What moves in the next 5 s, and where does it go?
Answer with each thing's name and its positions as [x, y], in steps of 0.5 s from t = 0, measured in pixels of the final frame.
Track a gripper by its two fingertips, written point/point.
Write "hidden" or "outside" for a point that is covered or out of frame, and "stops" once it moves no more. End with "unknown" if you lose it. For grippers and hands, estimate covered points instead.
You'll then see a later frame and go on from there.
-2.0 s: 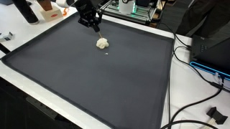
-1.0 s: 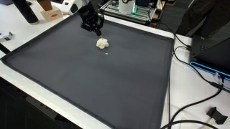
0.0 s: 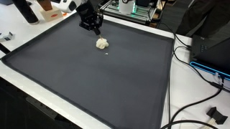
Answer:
wooden stick with black holder: [99, 35] [96, 30] [92, 24] [91, 21] [90, 19] [87, 21] [83, 26] [81, 29] [79, 32] [79, 34] [79, 35]
gripper: [97, 34]/[99, 33] [94, 29]/[96, 29] [90, 22]/[92, 22] [88, 16]/[90, 16] [87, 15]/[89, 15] [85, 18]/[87, 18] [81, 24]/[83, 24] [80, 26]/[82, 27] [79, 29]/[81, 30] [79, 31]/[81, 33] [80, 33]/[82, 35]

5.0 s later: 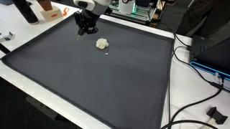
wooden stick with black holder: [79, 35] [81, 36] [83, 37] [85, 38] [88, 38] [92, 34] [94, 28] [95, 23] [95, 23] [101, 24] [113, 27]
gripper: [80, 33]/[82, 35] [82, 34]/[84, 36] [84, 36]/[85, 37] [86, 38]/[88, 39] [87, 36]/[89, 37] [91, 32]/[93, 33] [93, 25]/[96, 25] [93, 20]/[95, 20] [93, 20]/[95, 20] [100, 22]/[102, 21] [110, 25]/[113, 24]

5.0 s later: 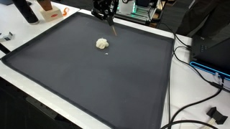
wooden stick with black holder: [113, 27] [115, 32] [112, 34] [109, 35] [106, 37] [104, 37] [102, 37] [98, 36] [95, 33] [95, 28] [96, 25]
gripper: [110, 25]/[113, 24] [113, 31]/[115, 30] [110, 33]/[112, 32] [107, 33]/[108, 32] [104, 35]/[105, 34] [102, 36]/[103, 36] [100, 36]/[101, 36] [96, 35]/[98, 34] [93, 30]/[95, 30] [94, 25]/[96, 25] [94, 21]/[96, 21]

